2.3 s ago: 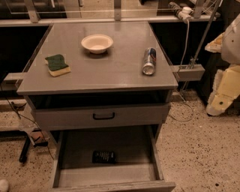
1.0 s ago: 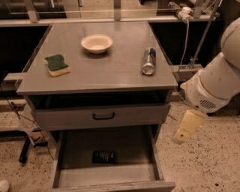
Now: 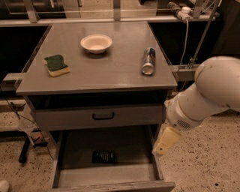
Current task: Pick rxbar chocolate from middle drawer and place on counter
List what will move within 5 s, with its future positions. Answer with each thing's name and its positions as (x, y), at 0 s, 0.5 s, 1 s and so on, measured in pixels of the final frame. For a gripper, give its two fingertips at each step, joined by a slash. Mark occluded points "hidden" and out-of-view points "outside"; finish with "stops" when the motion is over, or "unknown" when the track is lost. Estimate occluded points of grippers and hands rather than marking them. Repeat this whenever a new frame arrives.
robot gripper with yellow fingers: (156, 154)/(165, 103) (144, 160)/(154, 111) (133, 166)/(143, 120) (123, 171)/(134, 127) (117, 172)/(129, 130) (111, 175)/(125, 135) (105, 176)/(119, 139) (102, 176)/(115, 141) (100, 174)/(113, 140) (99, 172)/(111, 140) (98, 174)/(110, 143)

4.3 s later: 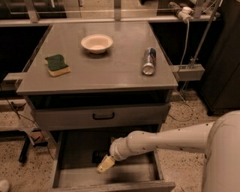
robot gripper with yellow fingers: (99, 171)/(111, 139) (98, 174)/(111, 142) (97, 173)/(110, 142) (97, 172)/(110, 141) (97, 173)/(109, 141) (96, 174)/(108, 142) (97, 176)/(107, 144) (97, 178)/(107, 146) (97, 175)/(106, 147) (98, 167)/(105, 148) (98, 164)/(105, 148)

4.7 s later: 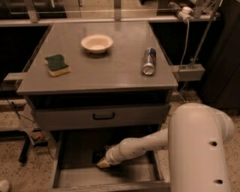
black rxbar chocolate bar: (104, 157) (104, 157) (105, 157) (106, 155) (107, 152) (109, 149) (111, 148) (114, 149) (114, 147) (112, 141) (110, 137)
robot gripper with yellow fingers: (98, 165)/(105, 148) (98, 163)/(105, 149) (99, 162)/(104, 149) (100, 160)/(105, 148) (101, 156)/(107, 145) (102, 152)/(109, 142) (104, 151)/(110, 141) (106, 150)/(112, 142) (105, 148)/(112, 139) (103, 142)/(110, 132) (101, 138)/(108, 127)

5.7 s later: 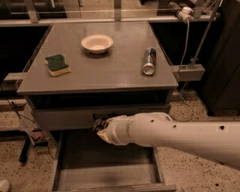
black rxbar chocolate bar: (107, 131) (108, 122) (108, 114) (107, 105) (106, 96) (104, 86) (104, 75) (105, 72) (106, 69) (106, 69) (105, 74)
robot gripper with yellow fingers: (98, 133)/(106, 121) (98, 125)/(107, 112) (98, 117)/(107, 104) (98, 109)/(107, 96) (96, 100)/(105, 87) (95, 90)/(103, 78) (94, 78)/(102, 67) (96, 75)/(104, 64) (97, 72)/(105, 61) (97, 73)/(106, 57) (94, 82)/(108, 50)

